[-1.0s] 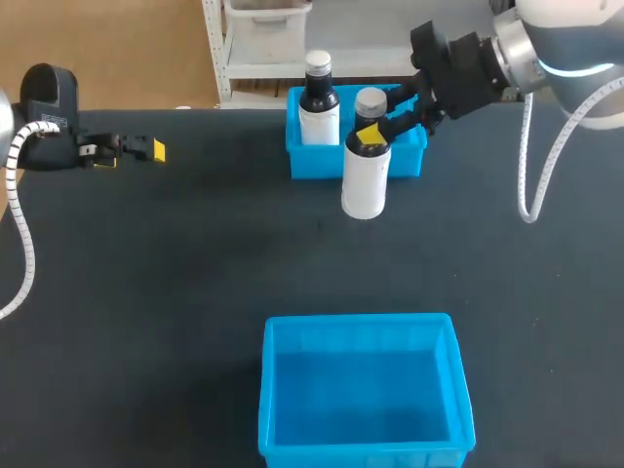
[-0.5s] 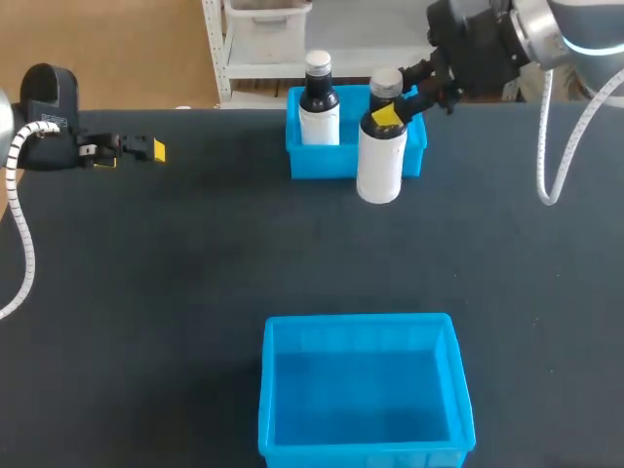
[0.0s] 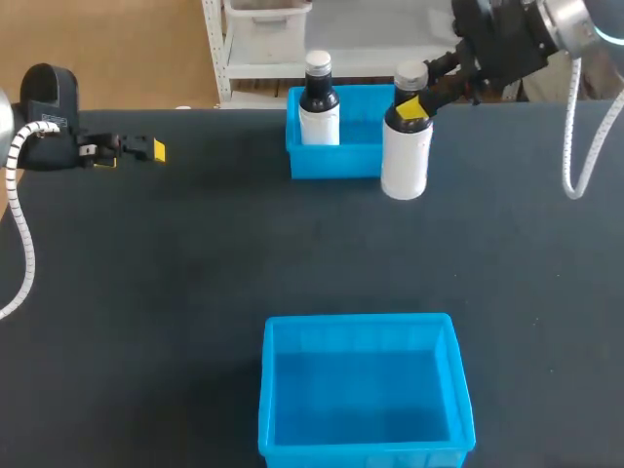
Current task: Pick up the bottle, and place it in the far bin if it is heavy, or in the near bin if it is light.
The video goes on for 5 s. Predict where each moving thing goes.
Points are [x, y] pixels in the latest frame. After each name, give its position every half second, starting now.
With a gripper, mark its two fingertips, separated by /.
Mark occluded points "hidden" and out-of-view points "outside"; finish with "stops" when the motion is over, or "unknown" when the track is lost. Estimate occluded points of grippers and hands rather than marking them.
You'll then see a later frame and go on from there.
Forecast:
dark bottle with white label and silver cap: [408, 133] [441, 127] [459, 132] [474, 137] [476, 141] [471, 136] [453, 113] [432, 91] [406, 70] [386, 63] [381, 68]
robot's right gripper: [400, 112]/[401, 93] [436, 105]/[437, 87] [459, 110]/[460, 91] [473, 116]/[474, 96] [474, 120]/[475, 100] [473, 118]/[473, 98] [458, 97]/[459, 77] [428, 68]/[430, 49] [401, 50]/[403, 31] [381, 44]/[384, 26] [374, 48]/[377, 31]

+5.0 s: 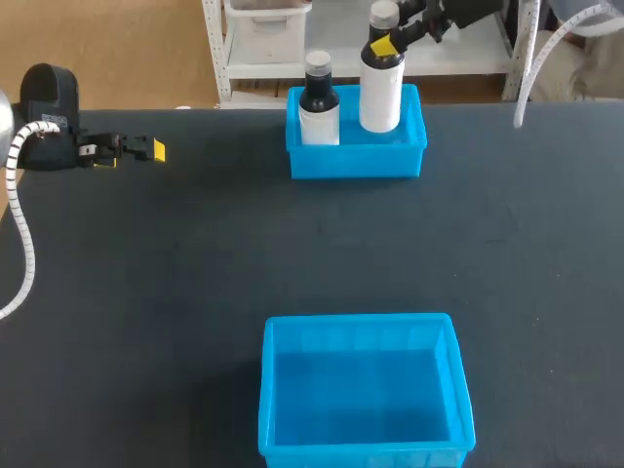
dark bottle with white label and silver cap: [381, 68] [384, 80] [383, 90] [384, 96] [384, 102] [383, 107] stops
robot's right gripper: [374, 48]/[377, 31] [378, 60]/[380, 44] [376, 71]/[378, 56] [377, 77]/[380, 62] [378, 84]/[380, 69] [376, 90]/[379, 75] [376, 92]/[378, 77] [374, 93]/[379, 71] [381, 89]/[388, 59] [412, 85]/[417, 54] [446, 87]/[450, 56]

